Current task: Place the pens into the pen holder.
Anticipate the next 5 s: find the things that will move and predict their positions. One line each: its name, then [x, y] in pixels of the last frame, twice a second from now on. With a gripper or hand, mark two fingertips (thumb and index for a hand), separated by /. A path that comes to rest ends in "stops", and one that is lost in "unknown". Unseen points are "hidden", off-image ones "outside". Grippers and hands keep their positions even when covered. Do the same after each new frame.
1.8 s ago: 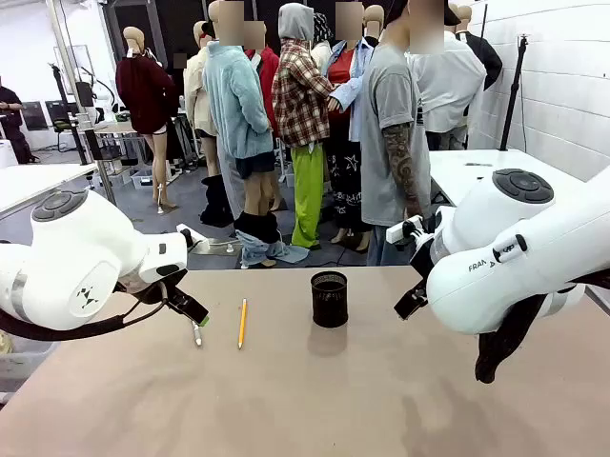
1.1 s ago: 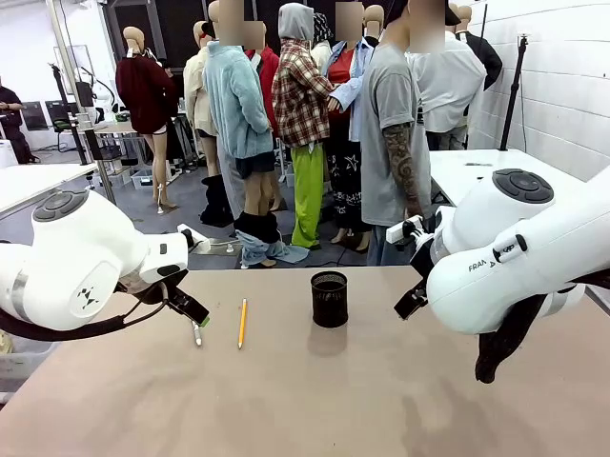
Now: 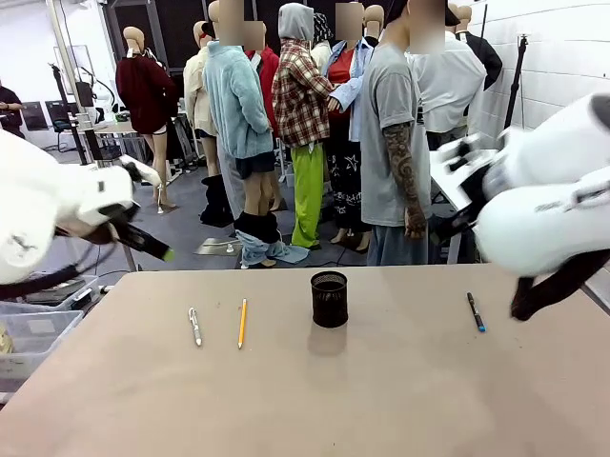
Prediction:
yellow pencil: hidden [526, 202] [526, 202] [525, 202] hidden hidden [485, 132] [481, 131] [479, 131] [475, 129] [474, 129]
hand on the left: [424, 230]/[419, 237] [437, 207]/[433, 216] [488, 203]/[490, 207] [515, 200]/[523, 202] [503, 195]/[512, 197] [500, 168]/[506, 172] [486, 139]/[486, 146] [475, 135]/[474, 143] [481, 160]/[480, 168] [483, 169]/[485, 177] [479, 167]/[482, 174]
hand on the right: outside outside outside outside outside [444, 155]/[443, 162] [459, 149]/[457, 156] [466, 140]/[467, 149] [468, 137]/[468, 145] [466, 133]/[467, 139] [464, 133]/[466, 140]
robot's left gripper: [167, 255]/[136, 239] [22, 232]/outside outside outside stops
robot's right gripper: [479, 216]/[442, 234] outside outside outside [541, 229]/[501, 241] [530, 247]/[490, 257] [512, 275]/[475, 284] [498, 304]/[462, 310] [506, 308]/[470, 313] [497, 308]/[464, 314] [485, 315]/[470, 317]

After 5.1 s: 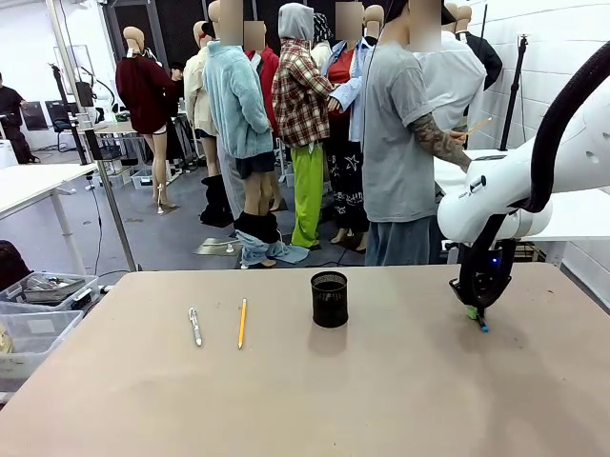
black pen with blue end: [477, 313] [482, 304] [445, 258] [410, 231] [377, 230] [344, 228] [325, 252] [324, 263] [329, 278] [325, 295] [325, 295]
translucent grey pen: hidden [484, 138] hidden hidden hidden hidden hidden hidden hidden hidden [489, 111]
hand on the left: [478, 167]/[481, 173] [481, 138]/[484, 144] [462, 136]/[466, 143] [451, 135]/[455, 142] [451, 135]/[455, 142] [452, 136]/[456, 143] outside [463, 129]/[467, 136] [467, 127]/[470, 134] [470, 126]/[473, 134] [475, 123]/[478, 131]
hand on the right: [464, 133]/[465, 140] [465, 134]/[468, 141] outside outside outside outside outside outside outside outside [488, 109]/[494, 114]
robot's right gripper: [483, 315]/[471, 317] [485, 307]/[480, 308] [472, 257]/[469, 260] [393, 224]/[392, 227] [346, 224]/[347, 227] [341, 232]/[342, 235] [323, 256]/[325, 259] [322, 266]/[325, 268] [329, 278]/[331, 280] [332, 264]/[342, 271] [405, 248]/[412, 258]

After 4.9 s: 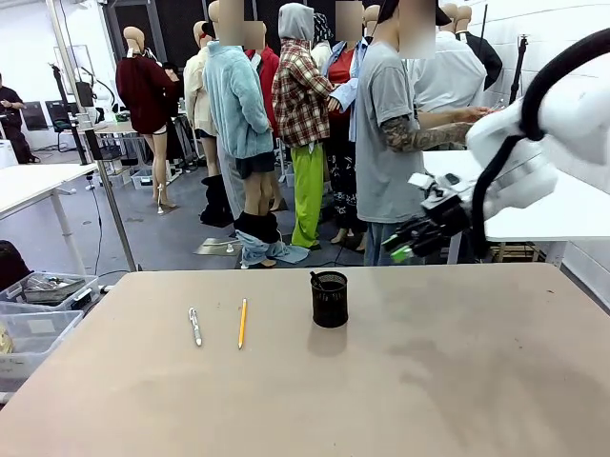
yellow pencil: hidden hidden [468, 120] [468, 119] [467, 117] [469, 119] [465, 124] [449, 134] [420, 148] [390, 161] [362, 172]
black pen with pink end: hidden hidden [474, 118] [469, 119] [464, 119] [469, 119] [469, 122] [455, 131] [422, 146] [389, 161] [358, 172]
translucent grey pen: [490, 110] [485, 113] [480, 114] [476, 113] [472, 112] [476, 115] [474, 119] [459, 128] [426, 145] [392, 161] [360, 173]
hand on the left: [476, 124]/[478, 131] [472, 122]/[474, 129] [469, 120]/[470, 128] [466, 122]/[468, 129] [462, 123]/[465, 131] [461, 125]/[464, 133] [458, 130]/[462, 138] [445, 138]/[451, 147] [418, 149]/[421, 158] [390, 161]/[391, 170] [363, 169]/[362, 178]
hand on the right: [490, 109]/[496, 113] [482, 112]/[487, 119] [475, 115]/[480, 124] [473, 115]/[476, 124] [471, 115]/[472, 124] [472, 117]/[474, 125] [471, 120]/[473, 129] [458, 128]/[460, 138] [426, 143]/[423, 156] [394, 158]/[386, 173] [365, 174]/[353, 190]
robot's left gripper: outside outside outside outside [35, 235]/outside [129, 247]/[83, 241] [140, 254]/[94, 252] [177, 283]/[135, 292] [203, 296]/[164, 308] [206, 314]/[167, 327] [210, 324]/[173, 337]
robot's right gripper: [387, 249]/[395, 259] [468, 258]/[467, 265] [576, 283]/[562, 283] outside stops

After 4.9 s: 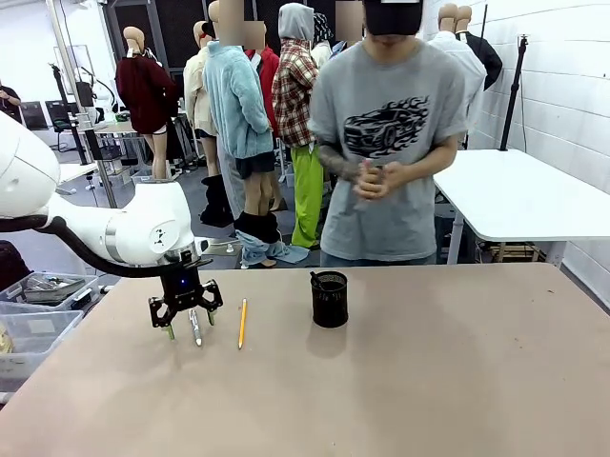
white and silver pen: [194, 327] [194, 327] [193, 327] [179, 310] [167, 297] [164, 294] [162, 294] [172, 284] [169, 262] [154, 236] [127, 219]
yellow pencil: [367, 172] [340, 169] [313, 165] [308, 165] [322, 168] [339, 171] [319, 185] [312, 231] [320, 265] [322, 281] [323, 288]
black pen with pink end: [363, 173] [337, 169] [311, 164] [307, 163] [320, 165] [334, 168] [313, 180] [306, 221] [317, 258] [323, 281] [325, 290]
translucent grey pen: [365, 174] [338, 170] [311, 166] [306, 166] [319, 168] [335, 170] [313, 181] [306, 222] [316, 259] [320, 281] [322, 290]
hand on the left: [368, 169]/[367, 179] [342, 166]/[343, 176] [317, 163]/[319, 173] [313, 163]/[315, 173] [326, 166]/[330, 176] [341, 170]/[347, 180] [317, 177]/[324, 190] [308, 216]/[314, 233] [309, 238]/[309, 257] [297, 236]/[289, 256] [284, 248]/[276, 264]
hand on the right: [369, 170]/[356, 188] [347, 186]/[338, 200] [326, 201]/[320, 213] [325, 207]/[319, 217] [335, 199]/[328, 210] [343, 186]/[337, 199] [350, 197]/[347, 213] [353, 210]/[352, 227] [353, 217]/[352, 231] [353, 224]/[351, 237] [370, 242]/[372, 254]
robot's left gripper: [210, 324]/[172, 336] [205, 328]/[179, 337] [198, 330]/[190, 333] [187, 321]/[182, 321] [162, 298]/[158, 297] [162, 298]/[158, 297] [161, 298]/[156, 297] [170, 292]/[167, 290] [195, 269]/[195, 267] [200, 245]/[202, 244] [67, 220]/[71, 219]

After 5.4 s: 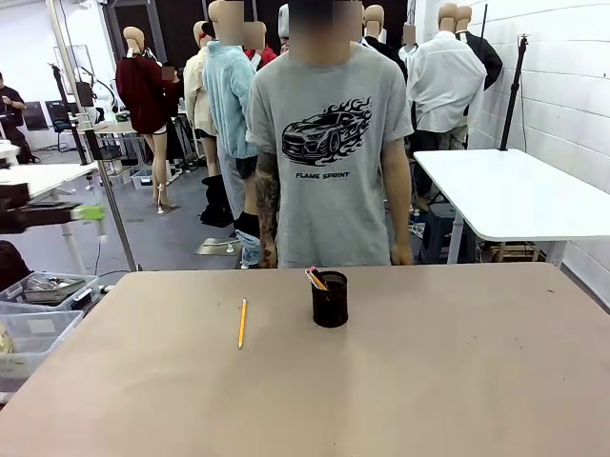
white and silver pen: [99, 209] [257, 197] [285, 208] [298, 219] [336, 238] [335, 250] [335, 253] [336, 254] [330, 302] stops
hand on the left: [274, 266]/[269, 275] [269, 269]/[266, 277] [274, 268]/[272, 277] [292, 266]/[288, 275] [295, 263]/[292, 273] outside outside outside outside [277, 271]/[274, 280] [277, 271]/[274, 280]
hand on the right: [393, 263]/[400, 273] [384, 263]/[388, 272] [390, 264]/[394, 273] [402, 261]/[408, 270] [405, 262]/[410, 271] [392, 263]/[398, 272] [389, 263]/[394, 272] stops
robot's left gripper: [96, 216]/[98, 215] [249, 201]/[251, 201] [288, 219]/[289, 219] [301, 227]/[302, 227] [339, 247]/[340, 246] [337, 259]/[338, 258] [337, 264]/[338, 263] [337, 264]/[338, 261] [330, 251]/[333, 241] [269, 199]/[263, 192] [240, 224]/[219, 222]

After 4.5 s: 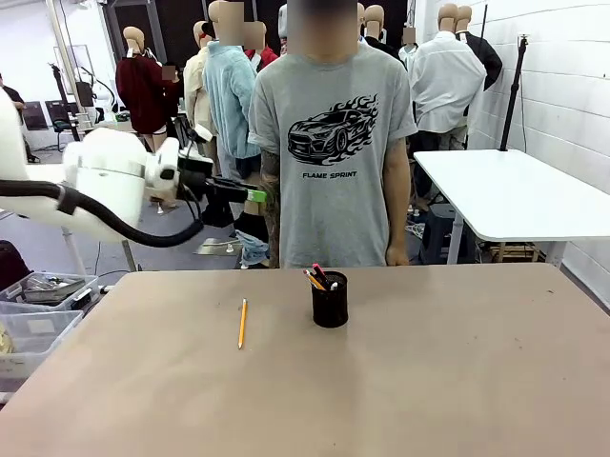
yellow pencil: [242, 323] [242, 323] [242, 323] [242, 323] [242, 323] [242, 323] [242, 323] [242, 323] [243, 324] [251, 301] [261, 272]
robot's left gripper: [269, 199]/[263, 192] [240, 224]/[219, 222] [238, 255]/[213, 260] [252, 288]/[225, 289] [266, 300]/[240, 300] [261, 307]/[234, 306] [258, 325]/[230, 323] [253, 327]/[232, 326] [246, 327]/[242, 327] [243, 317]/[240, 317] [248, 277]/[246, 276]

